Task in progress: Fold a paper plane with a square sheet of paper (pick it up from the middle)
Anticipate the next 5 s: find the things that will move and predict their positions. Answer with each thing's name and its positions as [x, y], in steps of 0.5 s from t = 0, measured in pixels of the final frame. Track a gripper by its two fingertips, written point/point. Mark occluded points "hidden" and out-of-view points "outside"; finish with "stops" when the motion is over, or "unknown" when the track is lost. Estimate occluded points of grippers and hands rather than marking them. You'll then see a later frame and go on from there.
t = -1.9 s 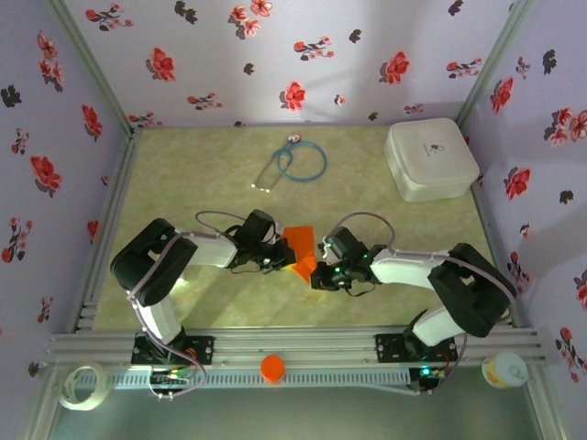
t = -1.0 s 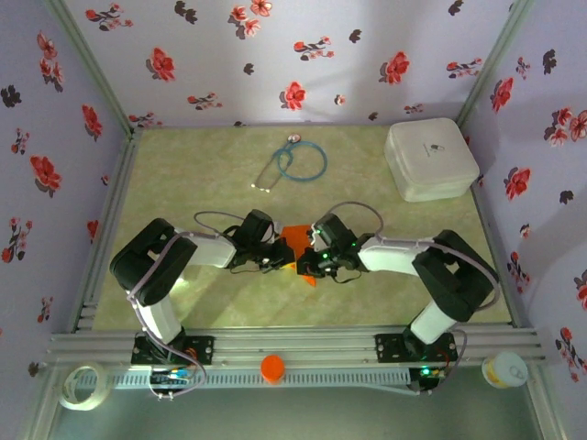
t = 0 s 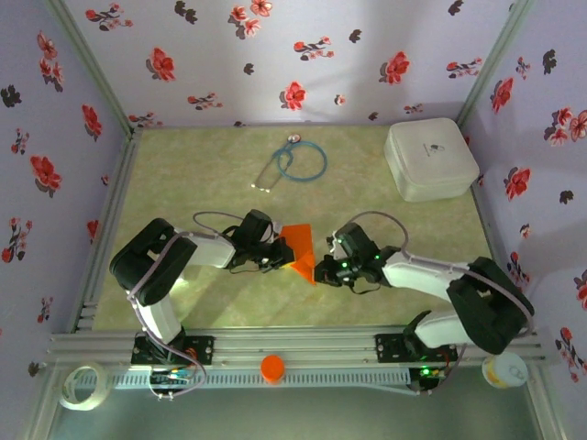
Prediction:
robot's left gripper: [295, 260]/[295, 260] [295, 260]/[295, 260] [295, 260]/[295, 260] [294, 255]/[294, 255] [303, 267]/[303, 267] [300, 264]/[300, 264] [293, 257]/[293, 257] [286, 254]/[287, 254] [275, 249]/[276, 248] [290, 253]/[291, 252] [289, 256]/[289, 256]
robot's right gripper: [314, 278]/[316, 278] [305, 270]/[308, 270] [308, 275]/[309, 276] [309, 275]/[309, 275] [310, 275]/[310, 276] [310, 273]/[311, 273] [310, 273]/[310, 273] stops

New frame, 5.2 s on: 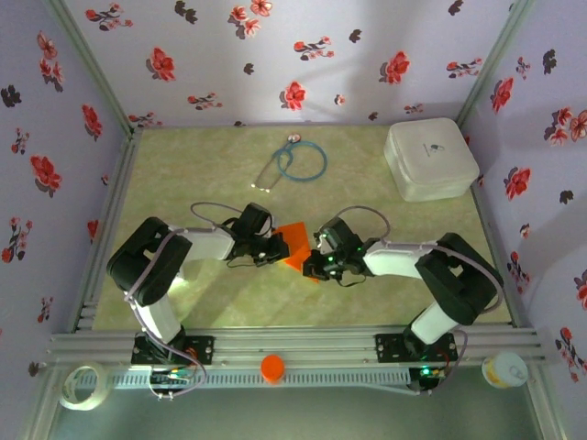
robot's left gripper: [289, 256]/[289, 256] [290, 256]/[290, 256] [286, 246]/[291, 244] [270, 247]/[276, 244] [271, 248]/[280, 242] [275, 249]/[285, 242] [279, 246]/[287, 240] [285, 241]/[288, 239] [285, 236]/[285, 236] [288, 237]/[290, 235] [291, 235]/[293, 233]
robot's right gripper: [304, 273]/[305, 273] [317, 276]/[321, 278] [311, 258]/[320, 261] [312, 257]/[314, 258] [314, 255]/[315, 255] [314, 253]/[315, 254] [317, 252]/[317, 252] [317, 252]/[318, 253] [327, 248]/[337, 251] [309, 272]/[318, 264] [308, 269]/[317, 259]

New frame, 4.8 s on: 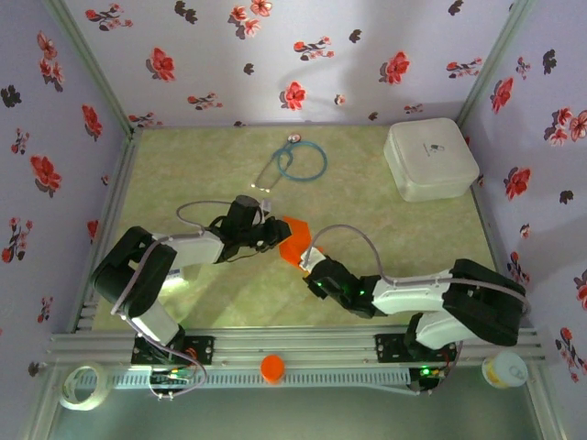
robot's right gripper: [309, 271]/[319, 262] [308, 265]/[314, 259] stops

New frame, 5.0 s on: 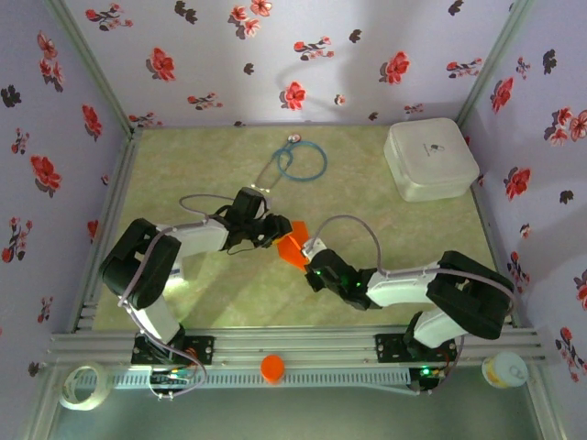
robot's left gripper: [284, 236]/[292, 231] [287, 234]/[287, 234] [287, 234]/[287, 234] [287, 234]/[288, 234] [287, 234]/[288, 234] [287, 234]/[288, 234] [278, 230]/[289, 222] [279, 228]/[283, 226] [288, 233]/[288, 233] [298, 234]/[298, 233] [299, 236]/[299, 236]

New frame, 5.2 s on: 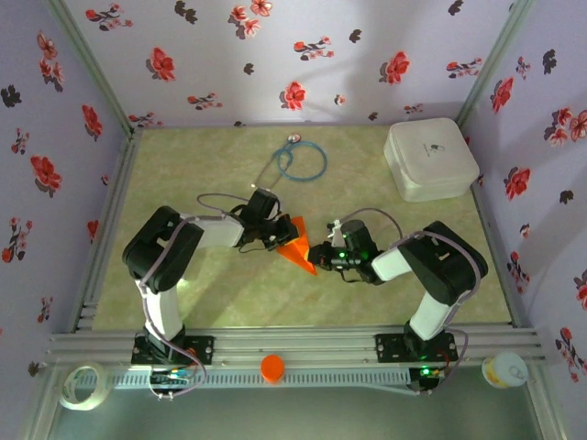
robot's right gripper: [306, 257]/[306, 257] [306, 257]/[306, 257] [306, 257]/[306, 257] [305, 257]/[309, 259] [309, 263]/[310, 264] [309, 264]/[311, 265] [312, 267]/[314, 268] [313, 269]/[316, 270] [315, 272]/[317, 272] [318, 274]/[319, 275] [317, 260]/[318, 261]

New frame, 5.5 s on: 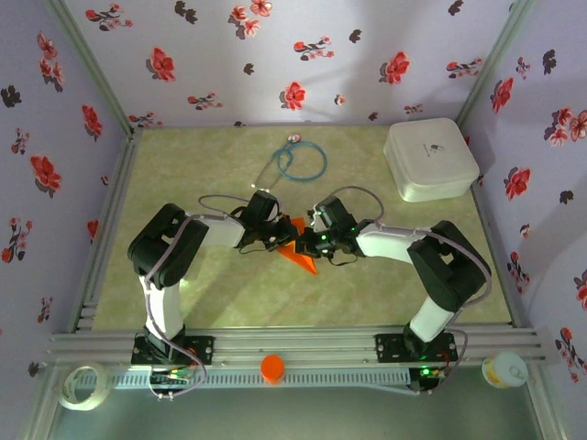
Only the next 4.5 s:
robot's right gripper: [295, 250]/[296, 250] [300, 258]/[300, 258] [302, 261]/[303, 261] [312, 272]/[313, 272] [320, 278]/[321, 279] [297, 245]/[298, 245] [300, 251]/[300, 251] stops

